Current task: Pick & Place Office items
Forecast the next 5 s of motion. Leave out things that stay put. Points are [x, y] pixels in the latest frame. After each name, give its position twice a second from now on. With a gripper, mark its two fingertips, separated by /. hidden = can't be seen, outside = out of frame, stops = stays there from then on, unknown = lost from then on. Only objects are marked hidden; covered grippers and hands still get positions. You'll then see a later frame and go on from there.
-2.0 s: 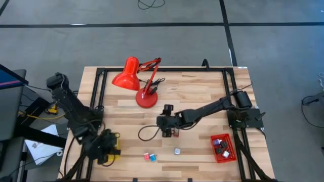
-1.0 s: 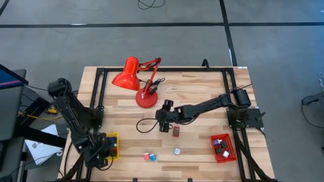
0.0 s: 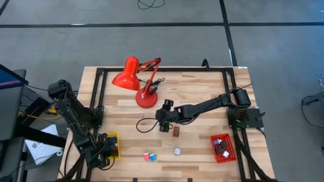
white square stamp: [177, 151] [177, 151] hidden hidden hidden hidden hidden hidden hidden [224, 147] [222, 148]
robot's left gripper: [113, 153]/[113, 155] [113, 152]/[113, 155] [114, 150]/[114, 154] [124, 135]/[124, 142] [132, 124]/[133, 131] stops
robot's right gripper: [158, 119]/[160, 110] [158, 119]/[160, 110] [162, 122]/[164, 114] [176, 131]/[179, 122] [178, 152]/[179, 141] [176, 155]/[177, 145] [177, 152]/[177, 148] [202, 148]/[204, 144] [226, 155]/[230, 153] [224, 150]/[227, 148] [223, 150]/[226, 147]

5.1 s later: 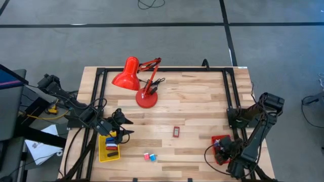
red rectangular stamp: [176, 132] [176, 132] [176, 132] [176, 132] [176, 132] [176, 132] [176, 132] [176, 132] hidden [161, 125] [157, 126]
robot's left gripper: [134, 123]/[134, 131] [134, 123]/[134, 131] [134, 123]/[134, 131] [134, 123]/[135, 131] [134, 123]/[135, 131] [134, 122]/[135, 130] [135, 119]/[136, 127] [135, 119]/[136, 127] [137, 119]/[139, 126] [148, 118]/[150, 124] [152, 118]/[154, 123]
robot's right gripper: [222, 151]/[226, 148] [222, 151]/[231, 145] [211, 139]/[220, 133] [187, 132]/[193, 123] [180, 132]/[182, 121] [179, 134]/[175, 124] [181, 136]/[174, 129] [179, 133]/[176, 129] [171, 121]/[170, 117] [162, 127]/[161, 123] [157, 127]/[156, 124]

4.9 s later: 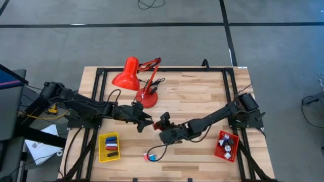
red rectangular stamp: [157, 126] [156, 125] [155, 124] [154, 123] [143, 132] [122, 145] [112, 148] stops
robot's left gripper: [152, 117]/[154, 123] [152, 120]/[154, 125] [153, 121]/[154, 124] [153, 122]/[153, 123] [148, 128]/[148, 129] [117, 148]/[116, 150] [105, 146]/[105, 148] [107, 148]/[107, 150] stops
robot's right gripper: [159, 127]/[158, 123] [155, 124]/[153, 121] [155, 124]/[154, 121] [156, 127]/[154, 122] [167, 133]/[164, 122] [171, 118]/[174, 108] [168, 114]/[172, 104] [168, 109]/[172, 100] stops

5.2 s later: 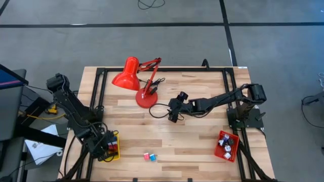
pink and white stamp: [146, 157] [146, 157] [146, 157] [146, 157] [146, 157] [146, 157] [146, 157] [146, 157] [147, 157] [148, 155] [153, 147]
robot's left gripper: [108, 148]/[109, 150] [111, 148]/[111, 150] [112, 148]/[113, 151] [114, 146]/[114, 152] [136, 140]/[134, 149] [143, 146]/[139, 156] [148, 149]/[142, 157] [150, 151]/[143, 158] [151, 153]/[144, 159] [150, 154]/[146, 158] [156, 144]/[153, 148]
robot's right gripper: [168, 109]/[172, 100] [168, 109]/[172, 100] [167, 110]/[172, 101] [167, 110]/[171, 101] [162, 111]/[166, 102] [164, 116]/[167, 106] [164, 118]/[167, 108] [164, 118]/[167, 108] [164, 118]/[167, 108] [164, 118]/[167, 108] [163, 124]/[167, 115]

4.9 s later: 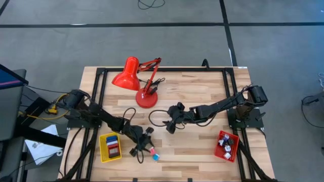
pink and white stamp: [152, 151] [156, 131] [155, 127] [154, 130] [154, 130] hidden hidden [156, 127] [155, 127] [151, 126] [149, 126]
robot's left gripper: [154, 148]/[151, 152] [157, 129]/[157, 134] [154, 125]/[154, 129] [154, 127]/[154, 132] [154, 127]/[154, 132] [154, 127]/[154, 133] [152, 124]/[152, 134] [151, 121]/[150, 131] stops
robot's right gripper: [163, 122]/[167, 113] [164, 131]/[166, 121] [159, 133]/[160, 123] [154, 133]/[155, 125] [155, 132]/[155, 128] [155, 133]/[155, 129] [160, 134]/[161, 130] [159, 131]/[160, 127] [155, 130]/[155, 126] [152, 131]/[152, 126] [149, 130]/[149, 125]

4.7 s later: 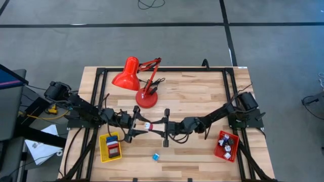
pink and white stamp: [149, 126] [149, 127] [150, 123] [150, 120] [151, 116] hidden hidden hidden hidden hidden hidden
robot's left gripper: [150, 122]/[148, 132] [150, 124]/[148, 130] [150, 125]/[149, 131] [151, 123]/[151, 128] [152, 113]/[153, 118] stops
robot's right gripper: [149, 130]/[149, 125] [149, 130]/[149, 125] [149, 134]/[149, 126] [156, 127]/[159, 117] [155, 117]/[161, 110] [146, 117]/[153, 110] [147, 113]/[154, 108] [148, 114]/[153, 111] stops

